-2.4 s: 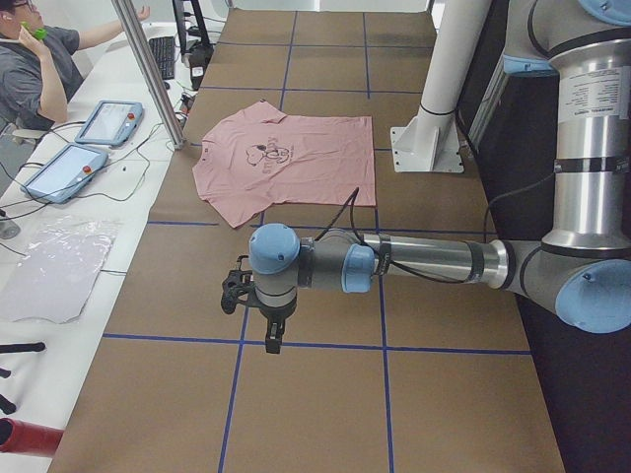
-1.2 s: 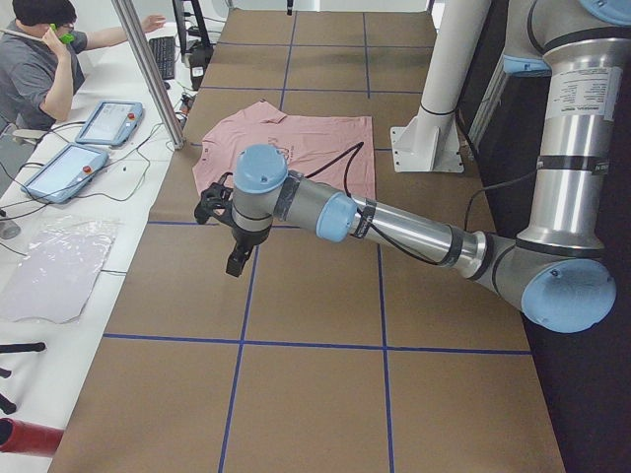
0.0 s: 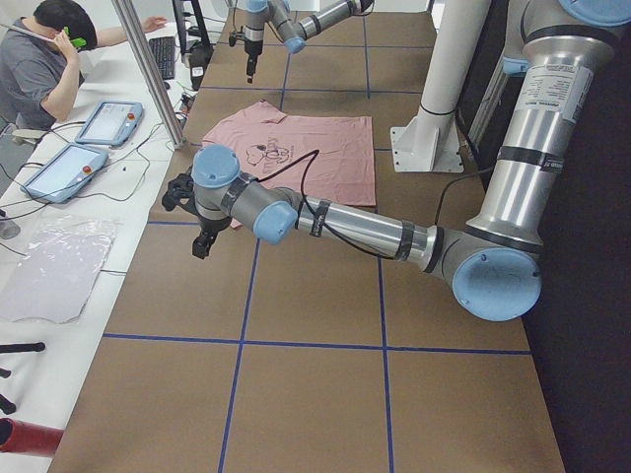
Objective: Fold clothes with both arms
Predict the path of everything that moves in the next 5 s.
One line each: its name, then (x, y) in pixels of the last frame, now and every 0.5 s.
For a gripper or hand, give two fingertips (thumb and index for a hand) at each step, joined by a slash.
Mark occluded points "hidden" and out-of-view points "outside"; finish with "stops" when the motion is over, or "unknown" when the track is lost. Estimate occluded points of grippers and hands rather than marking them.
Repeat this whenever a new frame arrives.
robot's left gripper: (205, 253)/(222, 225) (205, 250)/(220, 223) (205, 252)/(220, 224) (207, 256)/(222, 229) (207, 259)/(222, 231) (207, 259)/(222, 231) (208, 261)/(222, 233) (208, 260)/(222, 232) (207, 257)/(222, 229) (214, 243)/(225, 216) (229, 231)/(235, 208)
robot's right gripper: (249, 82)/(252, 74) (259, 102)/(261, 92) (261, 105)/(263, 95) (261, 105)/(262, 97) (260, 103)/(260, 103) (252, 104)/(252, 103) (246, 114)/(246, 114) (243, 128)/(243, 127) (243, 132)/(243, 126) (260, 126)/(262, 113) (282, 96)/(285, 83)

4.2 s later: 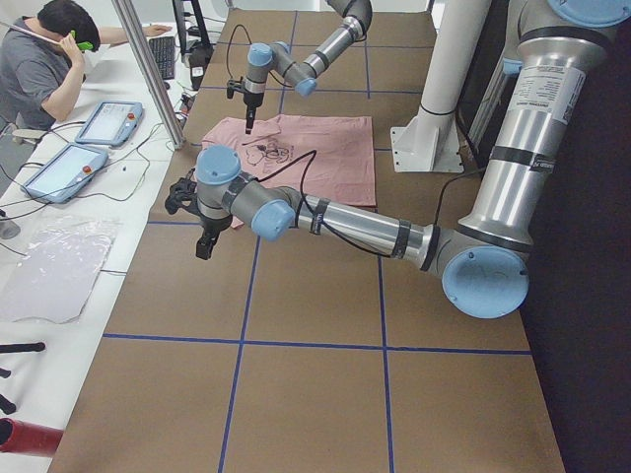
hand on the left: (65, 37)/(73, 35) (63, 36)/(70, 34) (60, 35)/(68, 34) (58, 34)/(65, 33) (58, 34)/(64, 32) (57, 35)/(64, 32) (58, 35)/(65, 32) (58, 35)/(66, 32) (54, 35)/(62, 32) (48, 33)/(56, 31) (43, 32)/(50, 30)
hand on the right: (162, 34)/(172, 29) (162, 34)/(172, 29) (162, 34)/(172, 29) (162, 33)/(172, 29) (162, 34)/(172, 29) (162, 34)/(172, 30) (162, 34)/(172, 30) (162, 34)/(172, 30) (155, 33)/(164, 28) (146, 30)/(154, 26) (136, 27)/(143, 24)
robot's left gripper: (207, 255)/(222, 227) (223, 236)/(231, 211) (230, 231)/(235, 209) (235, 231)/(240, 211) (235, 233)/(239, 215) (235, 231)/(237, 219) (235, 223)/(235, 222) (236, 187)/(236, 187) (241, 158)/(241, 157) (244, 159)/(244, 154) (258, 157)/(258, 138)
robot's right gripper: (247, 133)/(248, 124) (269, 115)/(273, 101) (285, 87)/(287, 75) (285, 79)/(286, 67) (285, 79)/(286, 67) (285, 79)/(286, 67) (285, 79)/(286, 67) (285, 79)/(286, 67) (285, 78)/(286, 67) (286, 78)/(287, 67) (293, 84)/(294, 73)

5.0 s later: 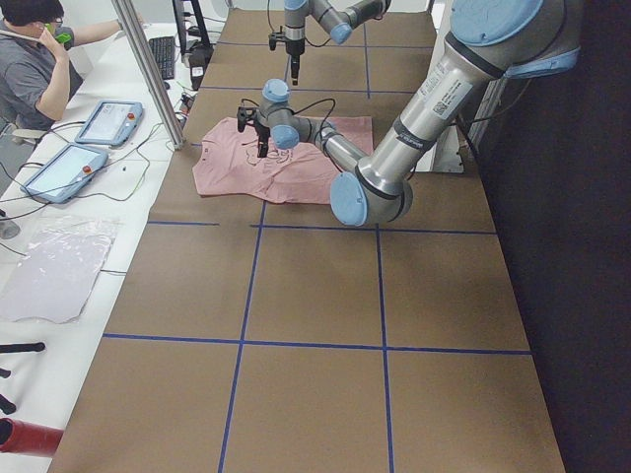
green-handled stick: (36, 38) hidden hidden hidden hidden hidden hidden hidden hidden (114, 45) (120, 47)
hand on the left: (42, 32)/(49, 30) outside outside outside outside outside outside outside outside (104, 74)/(114, 70) (109, 75)/(118, 71)
hand on the right: (136, 27)/(143, 24) (98, 44)/(106, 41) (75, 58)/(83, 54) (75, 66)/(84, 62) (76, 73)/(85, 70) (76, 78)/(86, 75) (77, 78)/(87, 74) (79, 78)/(88, 74) (72, 78)/(76, 75) (62, 78)/(58, 77) (65, 77)/(59, 76)
robot's left gripper: (259, 157)/(259, 138) (287, 168)/(288, 148) (313, 188)/(314, 167) (319, 196)/(320, 175) (319, 196)/(320, 174) (319, 195)/(320, 174) (319, 195)/(320, 174) (319, 195)/(320, 174) (328, 205)/(327, 183) (356, 216)/(351, 195) (367, 199)/(359, 181)
robot's right gripper: (294, 85)/(295, 74) (323, 97)/(325, 87) (349, 111)/(351, 101) (366, 119)/(367, 108) (368, 124)/(369, 111) (368, 126)/(369, 114) (367, 124)/(368, 117) (367, 120)/(367, 120) (366, 118)/(366, 117) stops

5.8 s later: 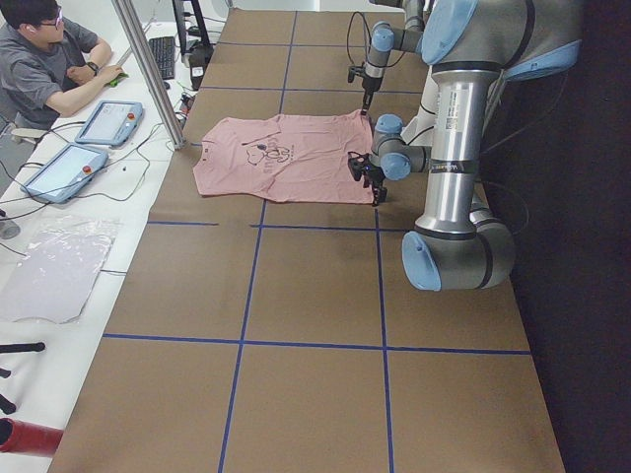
pink printed T-shirt: (286, 159) (286, 158) (286, 158) (286, 157) (286, 157) (302, 156) (315, 156) (318, 156) (310, 156) (300, 157) (293, 158)
hand on the left: (117, 76)/(126, 74) (86, 64)/(89, 61) (56, 53)/(53, 48) (34, 45)/(27, 39) stops
hand on the right: (75, 74)/(68, 73) (76, 74)/(70, 74) (76, 73)/(72, 76) (78, 74)/(74, 78) (83, 76)/(79, 81) stops
robot's left gripper: (374, 206)/(366, 189) (374, 208)/(367, 192) (373, 205)/(368, 194) (371, 200)/(370, 198) (371, 192)/(371, 192) (384, 169)/(383, 169) (407, 158)/(406, 158) (408, 160)/(408, 159) (380, 154)/(380, 153) (341, 156)/(341, 155) (298, 167)/(298, 167)
robot's right gripper: (362, 116)/(362, 115) (362, 116)/(362, 115) (361, 115)/(361, 115) (361, 115)/(361, 115) (360, 110)/(361, 110) (370, 101)/(370, 100) (390, 95)/(390, 95) (390, 92)/(390, 92) (358, 93)/(358, 93) (312, 92)/(312, 91) (281, 98)/(281, 98)

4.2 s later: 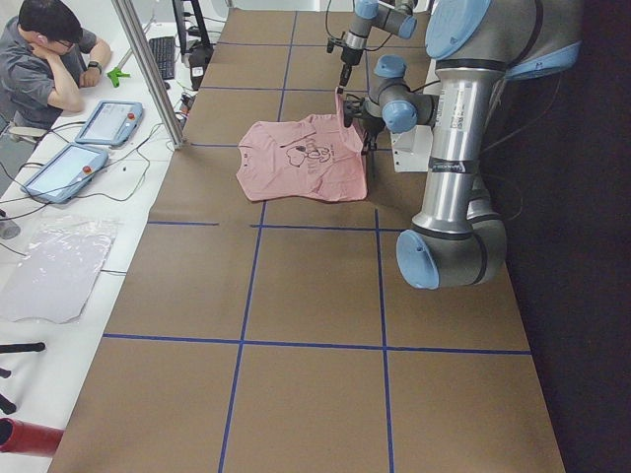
pink printed T-shirt: (305, 157) (297, 157) (291, 159) (288, 160) (285, 161) stops
robot's left gripper: (365, 154)/(365, 154) (322, 158)/(322, 158) (285, 176)/(285, 176) (269, 199)/(269, 199) (263, 206)/(263, 205) (255, 202)/(255, 201) (254, 199)/(254, 198) (254, 203)/(254, 188) (261, 191)/(260, 171) (269, 174)/(266, 154) (270, 171)/(267, 150)
robot's right gripper: (340, 94)/(340, 94) (296, 92)/(296, 92) (273, 105)/(273, 105) (263, 114)/(263, 114) (255, 112)/(255, 112) (252, 112)/(252, 112) (252, 114)/(253, 112) (254, 117)/(254, 106) (276, 118)/(277, 106) (298, 120)/(300, 108) (304, 123)/(306, 111)

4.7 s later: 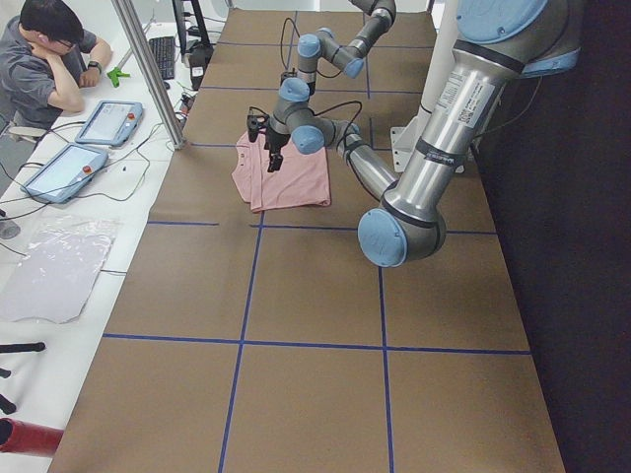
pink printed T-shirt: (284, 164) (284, 164) (284, 164) (284, 164) (285, 163) (297, 154) (309, 148) (319, 144) (329, 140) stops
robot's left gripper: (270, 172)/(267, 151) (270, 170)/(268, 150) (271, 170)/(268, 149) (271, 170)/(268, 149) (271, 170)/(268, 149) (271, 170)/(268, 149) (271, 168)/(269, 147) (275, 166)/(272, 145) (308, 164)/(301, 144) (346, 176)/(334, 160) (349, 182)/(337, 167)
robot's right gripper: (301, 122)/(304, 110) (305, 123)/(307, 111) (308, 123)/(310, 114) (310, 120)/(311, 118) (314, 116)/(314, 116) (332, 109)/(332, 109) (369, 105)/(369, 105) (391, 108)/(391, 104) (366, 106)/(368, 96) (347, 98)/(351, 89) (343, 97)/(347, 88)

